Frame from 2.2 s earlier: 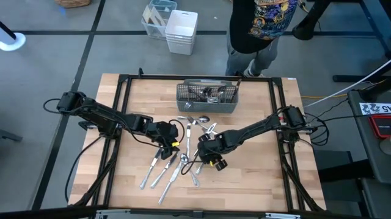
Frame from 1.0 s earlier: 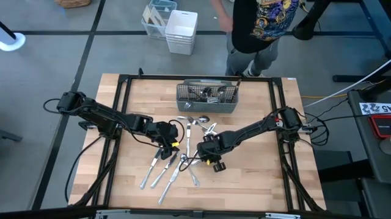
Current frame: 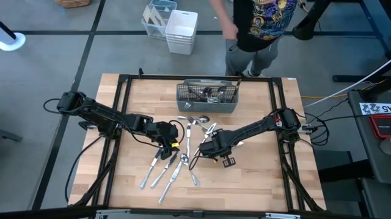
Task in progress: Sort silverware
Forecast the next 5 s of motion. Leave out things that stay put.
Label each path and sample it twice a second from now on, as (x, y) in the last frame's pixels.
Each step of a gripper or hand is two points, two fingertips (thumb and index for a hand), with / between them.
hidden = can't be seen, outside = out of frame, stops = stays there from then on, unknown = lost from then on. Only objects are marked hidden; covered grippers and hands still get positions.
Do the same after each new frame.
silver table knife: (222, 150) (223, 149) (224, 142) (224, 130) (224, 123) (227, 109) (231, 93) (232, 83) (235, 79) (233, 82) (228, 87)
hand on the left: (237, 37)/(235, 40) (250, 48)/(247, 51) (252, 48)/(249, 51) (249, 46)/(246, 49) (245, 35)/(241, 39) (216, 24)/(213, 28) (176, 14)/(173, 17) outside outside outside outside
hand on the right: outside (277, 43)/(276, 46) (278, 37)/(277, 41) (274, 35)/(273, 38) outside outside (199, 10)/(200, 13) (152, 20)/(153, 24) (93, 41)/(96, 46) outside outside
robot's left gripper: (179, 145)/(179, 150) (179, 145)/(179, 150) (179, 145)/(179, 150) (175, 141)/(174, 147) (167, 133)/(167, 139) (163, 125)/(163, 132) stops
robot's right gripper: (224, 151)/(223, 149) (225, 149)/(224, 147) (222, 143)/(221, 141) (223, 130)/(222, 128) (223, 124)/(222, 123) (228, 108)/(227, 106) (232, 95)/(231, 93) (235, 82)/(233, 81) (238, 80)/(237, 79) (243, 83)/(241, 82) (242, 88)/(240, 87)

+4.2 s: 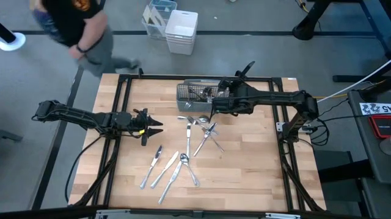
silver table knife: (236, 78) (231, 84) (227, 89) (223, 93) (222, 95) stops
robot's left gripper: (163, 125)/(163, 130) (163, 125)/(163, 130) (163, 125)/(163, 130) (163, 125)/(163, 130) (163, 125)/(163, 130) (163, 130)/(162, 134) (161, 137)/(160, 141) stops
robot's right gripper: (241, 79)/(239, 78) (245, 86)/(243, 86) (241, 91)/(239, 90) (232, 96)/(230, 95) (232, 94)/(230, 93) (228, 100)/(227, 99) (219, 112)/(219, 110) (199, 156)/(200, 154) (191, 169)/(193, 164) stops

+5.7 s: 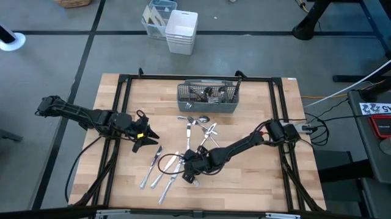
silver spoon: (190, 169) (190, 167) (192, 165) (194, 151) (202, 102) (222, 86) (253, 82) (237, 85) (226, 88) (220, 92) (219, 95)
hand on the right: outside outside outside (92, 15)/(97, 19) (67, 46)/(73, 50) (27, 122)/(34, 126) outside outside outside outside outside
robot's left gripper: (159, 138)/(158, 143) (159, 139)/(158, 143) (158, 137)/(156, 142) (156, 131)/(154, 136) (158, 132)/(157, 137) (159, 128)/(157, 134) stops
robot's right gripper: (186, 167)/(189, 162) (186, 164)/(188, 161) (188, 164)/(188, 164) (190, 151)/(191, 151) (205, 104)/(205, 104) (222, 84)/(222, 84) (252, 81)/(252, 81) (234, 83)/(234, 83) (222, 83)/(222, 83) (218, 92)/(219, 91) (218, 94)/(219, 93)

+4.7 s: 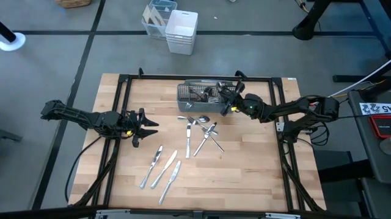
robot's left gripper: (159, 126)/(158, 131) (159, 126)/(158, 131) (158, 124)/(157, 129) (162, 124)/(161, 129) (159, 153)/(161, 154) (146, 169)/(151, 170) (150, 165)/(155, 167) (149, 167)/(153, 169) (148, 168)/(153, 170) (148, 167)/(153, 169) (148, 166)/(150, 167)
robot's right gripper: (218, 92)/(219, 91) (218, 94)/(219, 93) (219, 93)/(222, 89) (225, 88)/(228, 84) (227, 93)/(228, 89) (226, 110)/(225, 105) (225, 114)/(224, 109) stops

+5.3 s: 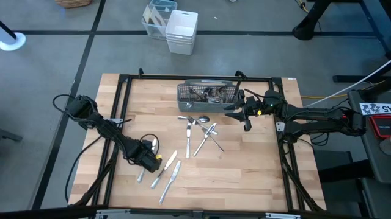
silver table knife: (147, 161) (153, 153) (161, 150) (166, 148) (172, 137) (189, 117) (214, 103) (234, 91) (236, 93) (236, 93) (235, 96)
robot's left gripper: (145, 161)/(147, 161) (152, 155)/(153, 156) (162, 152)/(163, 153) (166, 150)/(167, 151) (170, 141)/(171, 142) (188, 111)/(189, 112) (218, 91)/(219, 93) (235, 89)/(236, 90) (234, 93)/(235, 95) (234, 94)/(235, 95) (233, 95)/(234, 98)
robot's right gripper: (225, 114)/(224, 109) (225, 114)/(224, 109) (225, 114)/(224, 109) (226, 112)/(225, 107) (226, 112)/(225, 108) (231, 104)/(231, 99) (235, 87)/(238, 84) (244, 80)/(248, 77) (238, 89)/(241, 86) (238, 90)/(241, 86) (236, 92)/(239, 88)

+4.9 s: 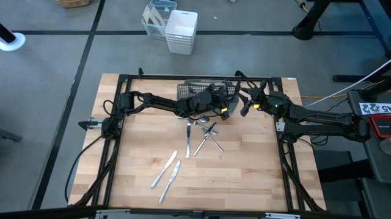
robot's left gripper: (233, 95)/(234, 97) (233, 95)/(235, 99) (234, 96)/(236, 102) (217, 115)/(219, 120) (183, 152)/(186, 157) (178, 184)/(182, 188) (169, 185)/(173, 189) (168, 184)/(173, 188) (169, 183)/(173, 186) (167, 185)/(172, 188) (166, 184)/(170, 187)
robot's right gripper: (236, 92)/(239, 88) (237, 91)/(240, 87) (241, 87)/(245, 84) (250, 83)/(253, 80) (245, 95)/(247, 91) (243, 114)/(242, 109) (234, 130)/(233, 126) (228, 137)/(227, 133) (228, 143)/(227, 138) stops

